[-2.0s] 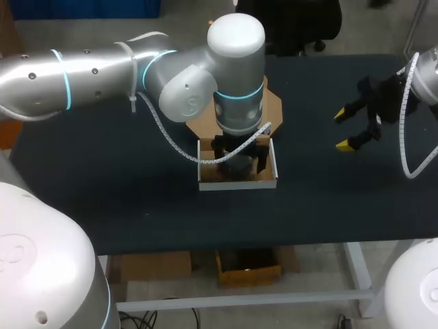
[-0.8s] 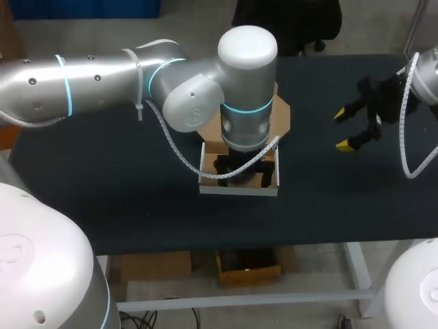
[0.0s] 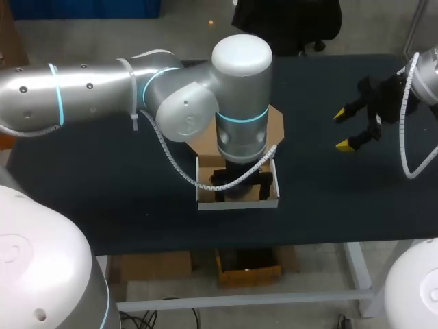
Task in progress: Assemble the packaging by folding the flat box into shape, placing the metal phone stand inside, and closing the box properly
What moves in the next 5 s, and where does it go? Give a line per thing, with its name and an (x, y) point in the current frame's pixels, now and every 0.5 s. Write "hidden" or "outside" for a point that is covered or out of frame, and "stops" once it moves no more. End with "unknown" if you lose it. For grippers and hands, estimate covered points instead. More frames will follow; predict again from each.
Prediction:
robot's left gripper: (241, 198) (238, 203) (240, 198) (231, 177) (203, 155) (179, 137) (160, 124) (157, 123) (167, 124) (177, 125) (187, 128)
robot's right gripper: (341, 130) (341, 130) (341, 130) (341, 130) (341, 130) (341, 130) (341, 130) (341, 130) (340, 124) (335, 107) (328, 98)

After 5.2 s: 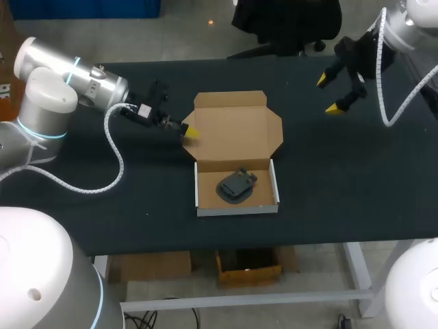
white cardboard box: (234, 154) (234, 153) (234, 153) (235, 153) (235, 154) (236, 157) (236, 160) (236, 161) (236, 163) (236, 167) (236, 168)
robot's left gripper: (192, 130) (198, 131) (197, 133) (199, 134) (198, 135) (199, 137) (199, 139) (198, 141) (199, 142) (198, 145) (197, 146)
robot's right gripper: (326, 95) (322, 89) (320, 86) (319, 85) (315, 80) (314, 78) (311, 76) (301, 68) (293, 68) stops

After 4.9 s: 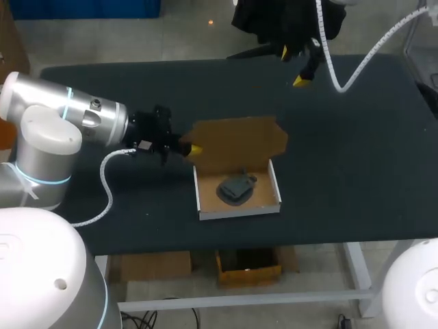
robot's right gripper: (292, 68) (293, 68) (294, 67) (289, 65) (271, 60) (254, 61) (243, 67) (236, 78) (236, 93) (237, 102) (240, 109)

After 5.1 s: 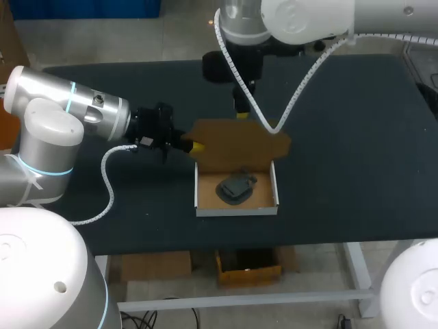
robot's right gripper: (240, 110) (238, 114) (238, 118) (235, 122) (234, 126) (234, 128) (233, 127) (231, 126) (234, 114) (244, 94) (247, 85)

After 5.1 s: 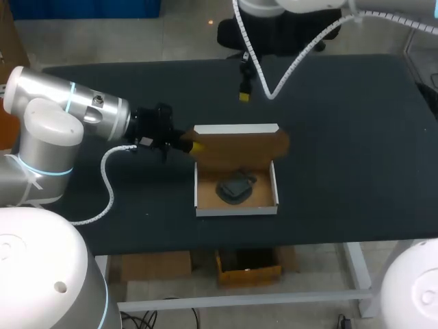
white cardboard box: (235, 171) (235, 171) (235, 172) (235, 175) (235, 180) (235, 183) stops
robot's left gripper: (199, 143) (199, 143) (200, 142) (198, 148) (198, 153) (198, 158) (198, 160) (199, 162) stops
robot's right gripper: (249, 84) (247, 83) (249, 86) (253, 91) (259, 100) (268, 108) (275, 125) (278, 128) (276, 132) (276, 141) (277, 150)

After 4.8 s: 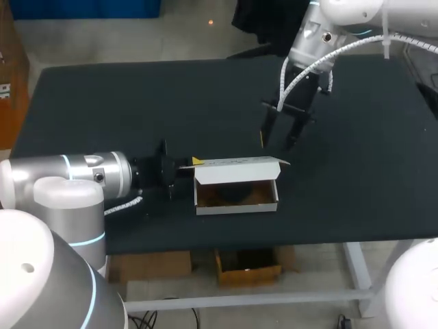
robot's left gripper: (198, 165) (198, 165) (196, 165) (181, 169) (164, 162) (159, 146) (162, 144) (183, 133) (189, 130) (194, 131) (198, 132)
robot's right gripper: (277, 147) (276, 154) (278, 157) (277, 157) (276, 158) (276, 160) (277, 163) (277, 165) (277, 167) stops

